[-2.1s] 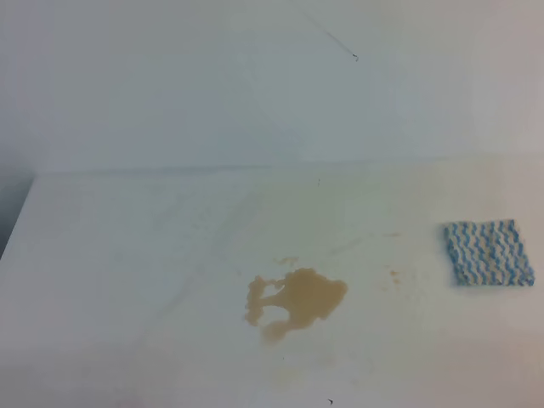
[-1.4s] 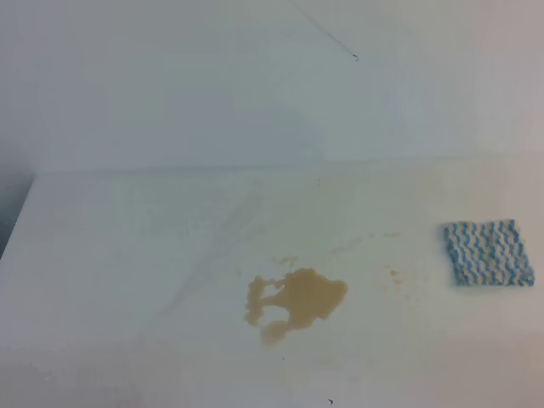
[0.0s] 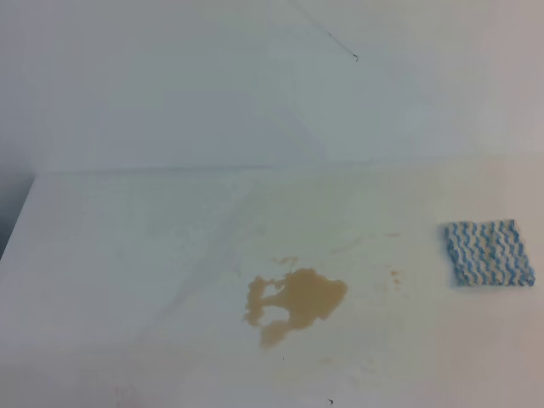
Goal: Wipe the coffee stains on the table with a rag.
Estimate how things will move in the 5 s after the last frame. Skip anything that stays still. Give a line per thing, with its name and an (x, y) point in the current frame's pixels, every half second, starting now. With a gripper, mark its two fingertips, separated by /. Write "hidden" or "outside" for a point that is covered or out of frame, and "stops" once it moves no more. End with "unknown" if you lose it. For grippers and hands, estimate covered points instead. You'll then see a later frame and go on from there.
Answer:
blue and white wavy rag: (489, 253) (489, 253) (489, 253) (489, 253) (489, 253) (489, 253) (489, 253) (489, 253) (459, 268) (395, 277) (345, 283)
robot's right gripper: outside outside outside outside outside (491, 209)/(541, 210) (458, 257)/(505, 257) (468, 281)/(501, 281) (463, 287)/(467, 287) (384, 285)/(387, 285) (332, 298)/(335, 297)

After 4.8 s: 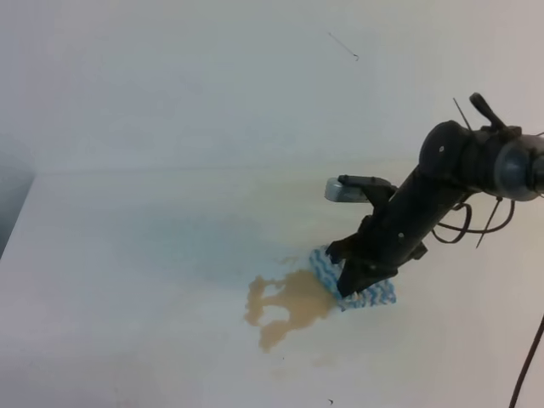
blue and white wavy rag: (353, 278) (333, 289) (309, 298) (292, 306) (281, 317) (271, 321) (265, 318) (265, 308) (301, 279) (392, 258) (463, 258)
robot's right gripper: (346, 291)/(350, 291) (321, 304)/(324, 303) (299, 311)/(302, 311) (281, 310)/(284, 310) (269, 323)/(272, 323) (272, 355)/(275, 354) (263, 352)/(266, 352) (256, 324)/(259, 324) (286, 293)/(289, 293) (377, 243)/(380, 242) (464, 254)/(468, 254)

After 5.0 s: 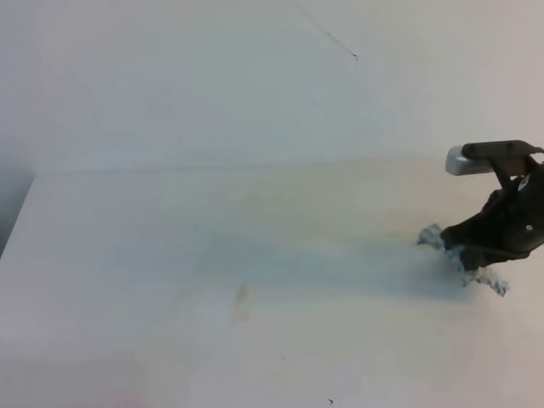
blue and white wavy rag: (463, 258) (445, 269) (439, 284) stops
robot's right gripper: (464, 254)/(468, 254) (444, 262)/(469, 259) (446, 233)/(472, 229) outside outside outside outside outside outside outside outside

